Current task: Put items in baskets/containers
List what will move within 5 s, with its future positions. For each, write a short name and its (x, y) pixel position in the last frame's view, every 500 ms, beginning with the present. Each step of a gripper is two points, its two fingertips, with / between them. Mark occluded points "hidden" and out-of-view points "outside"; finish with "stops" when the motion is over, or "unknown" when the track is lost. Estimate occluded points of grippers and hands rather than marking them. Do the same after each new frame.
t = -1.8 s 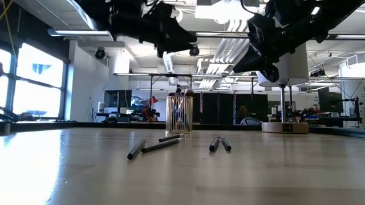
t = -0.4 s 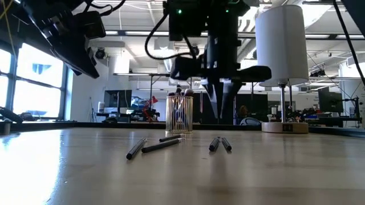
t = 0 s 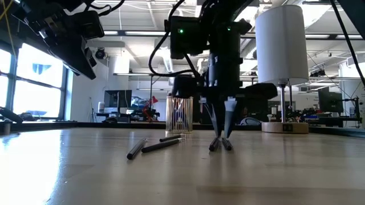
black makeup brush: (226, 143) (226, 143) (236, 122) (247, 106) (194, 61) (184, 100) (182, 106) (181, 110) stops
robot's left gripper: (94, 77)/(94, 77) (91, 79)/(91, 79) (94, 77)/(94, 77) (119, 65)/(119, 65) (134, 71)/(139, 64) (135, 79)/(143, 68) (140, 76)/(147, 69) (162, 93)/(176, 87) (186, 116)/(203, 113) (181, 128)/(197, 128) (179, 140)/(190, 140)
robot's right gripper: (221, 137)/(227, 137) (224, 149)/(228, 149) (212, 107)/(212, 107) (229, 84)/(229, 84) (196, 36)/(196, 36) (180, 73)/(180, 73) (197, 71)/(199, 73) (267, 80)/(267, 80) (285, 79)/(285, 79) (286, 75)/(286, 76) (286, 76)/(286, 76)

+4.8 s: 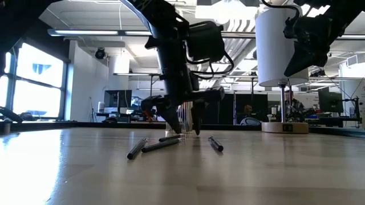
black makeup brush: (172, 137) (170, 127) (169, 117) (181, 82) (187, 71) (189, 75) (190, 86) (188, 100) (184, 110) stops
black makeup brush: (137, 148) (135, 148) (133, 147) (130, 147) stops
robot's left gripper: (179, 139)/(195, 139) (178, 143)/(179, 143) (189, 109)/(189, 109) (195, 66)/(195, 66) (199, 56)/(199, 56) (200, 54)/(200, 54) (199, 64)/(199, 64) (195, 73)/(196, 71) (197, 66)/(200, 58) (163, 55)/(175, 49) (118, 92)/(138, 88)
robot's right gripper: (286, 75)/(286, 76) (286, 76)/(286, 76) (286, 76)/(286, 76) (280, 71)/(280, 72) (269, 61)/(269, 61) (267, 60)/(267, 61) (267, 60)/(268, 61) (267, 60)/(267, 61) (266, 59)/(267, 60) (272, 63)/(272, 63) (274, 63)/(274, 63)

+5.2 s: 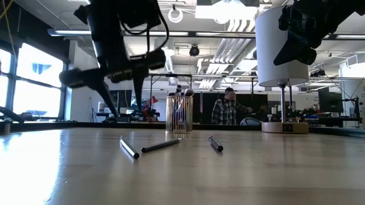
black makeup brush: (129, 147) (129, 147) (129, 147) (147, 111) (166, 74) (180, 65) (185, 88) (185, 100) (185, 109) stops
black makeup brush: (216, 144) (216, 144) (216, 144) (219, 143) (223, 143) stops
black makeup brush: (163, 145) (163, 145) (163, 145) (176, 145) (190, 145) (197, 145) (198, 144) stops
robot's left gripper: (116, 115)/(138, 109) (110, 140)/(135, 134) (107, 149)/(120, 146) (120, 139)/(121, 139) (164, 61)/(164, 61) (179, 44)/(179, 44) (189, 69)/(189, 69) (191, 77)/(191, 77) (188, 82)/(193, 80) (196, 44)/(198, 42) (143, 74)/(142, 74)
robot's right gripper: (275, 63)/(275, 64) (278, 66)/(278, 66) (280, 67)/(280, 68) (283, 70)/(283, 71) (282, 70)/(282, 70) (280, 70)/(280, 70) (271, 64)/(271, 65) (267, 68)/(268, 68) (263, 81)/(264, 82) (259, 66)/(259, 67) (236, 49)/(236, 49)

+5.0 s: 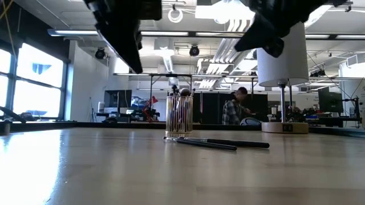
black makeup brush: (225, 142) (225, 142) (225, 142) (225, 142) (225, 142) (243, 133) (255, 115) (221, 109) (187, 103) (180, 108) (180, 109)
black makeup brush: (201, 144) (201, 144) (201, 144) (199, 144) (194, 144) stops
robot's left gripper: (143, 74)/(142, 74) (89, 75)/(89, 75) (69, 81)/(69, 81) (68, 81)/(68, 81) (67, 82)/(67, 82) (66, 82)/(66, 82) (72, 80)/(72, 80) (114, 66)/(114, 66) (117, 64)/(117, 64) (115, 66)/(118, 62) (105, 76)/(107, 72)
robot's right gripper: (236, 49)/(236, 49) (184, 74)/(184, 74) (182, 127)/(185, 126) (181, 130)/(184, 130) (180, 142)/(183, 142) (188, 137)/(188, 137) (234, 103)/(234, 103) (189, 42)/(189, 42) (175, 67)/(175, 67) (185, 79)/(188, 81) (191, 38)/(192, 40)

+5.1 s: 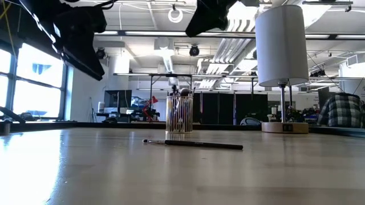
black makeup brush: (193, 144) (193, 144) (193, 144) (193, 144) (195, 144) (198, 142) (207, 129) (221, 110) (234, 90) (212, 80) (175, 79)
robot's left gripper: (102, 78)/(104, 74) (98, 76)/(98, 75) (87, 76)/(87, 76) (73, 81)/(73, 81) (67, 85)/(67, 85) (67, 85)/(67, 85) (67, 85)/(67, 85) (65, 84)/(65, 84) (70, 81)/(70, 81) (112, 66)/(112, 66) (117, 67)/(117, 67)
robot's right gripper: (187, 34)/(189, 36) (194, 32)/(194, 32) (181, 53)/(181, 53) (147, 117)/(150, 117) (144, 138)/(150, 138) (159, 157)/(162, 156) (167, 145)/(167, 145) (167, 109)/(167, 109) (237, 83)/(237, 83) (190, 45)/(190, 45) (169, 60)/(169, 60)

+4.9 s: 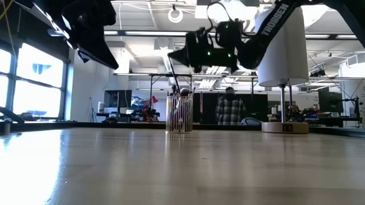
black makeup brush: (175, 76) (179, 91) (183, 106) (184, 109) stops
robot's left gripper: (119, 67)/(119, 67) (116, 67)/(116, 67) (135, 60)/(135, 60) (103, 47)/(103, 47) (83, 58)/(83, 58) (89, 56)/(89, 56) stops
robot's right gripper: (168, 50)/(168, 50) (175, 80)/(175, 80) (194, 59)/(195, 60) (214, 54)/(214, 54) (220, 57)/(220, 57) (222, 57)/(222, 57) (237, 71)/(237, 71) (271, 65)/(271, 65) (290, 56)/(290, 56) (291, 53)/(291, 54) (291, 53)/(291, 53)

